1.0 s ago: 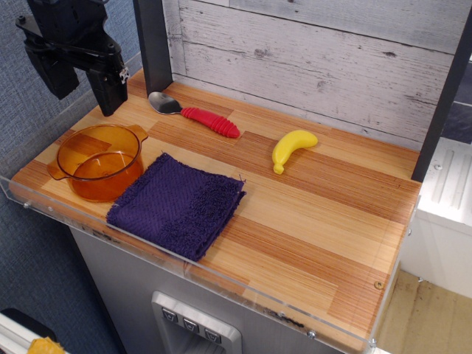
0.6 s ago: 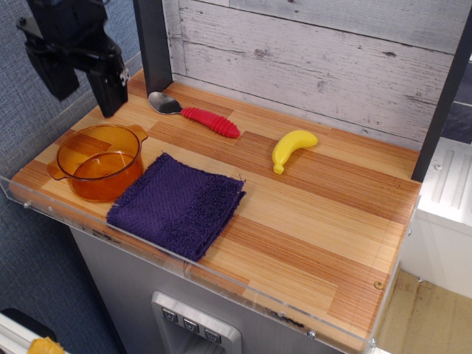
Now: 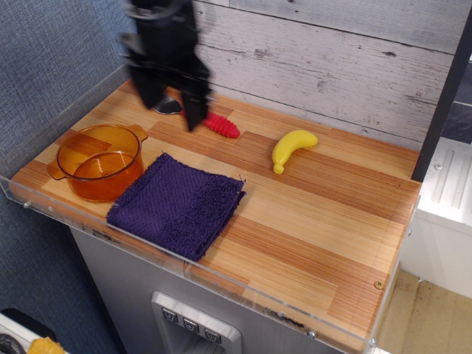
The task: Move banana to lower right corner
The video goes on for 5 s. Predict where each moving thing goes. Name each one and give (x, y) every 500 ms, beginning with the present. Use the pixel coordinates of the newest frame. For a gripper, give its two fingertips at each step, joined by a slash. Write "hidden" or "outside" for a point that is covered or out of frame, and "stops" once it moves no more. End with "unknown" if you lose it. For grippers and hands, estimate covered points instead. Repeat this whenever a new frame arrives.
yellow toy banana: (292, 147) (292, 147) (292, 147) (293, 148) (294, 149) (288, 137) (282, 125) (287, 159) (302, 198) (322, 228) (339, 249)
black robot gripper: (153, 105)/(193, 128) (205, 118)/(244, 141) (258, 131)/(296, 154) (270, 143)/(296, 159) (277, 150)/(295, 161) (271, 139)/(289, 150) (264, 128)/(284, 139) (267, 160)/(288, 172) (282, 197)/(304, 212) (298, 227)/(324, 247) (313, 246)/(342, 271)

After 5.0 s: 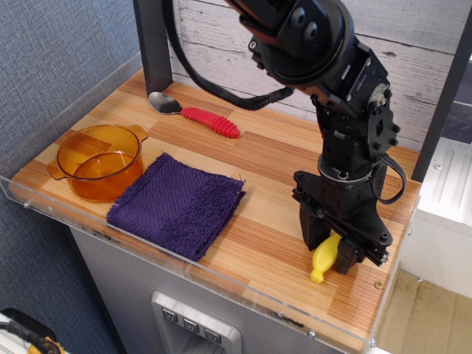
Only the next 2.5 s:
black robot gripper: (313, 246)/(342, 271) (302, 223)/(340, 262) (289, 192)/(329, 237) (219, 160)/(267, 200) (145, 162)/(203, 191) (87, 172)/(149, 190)

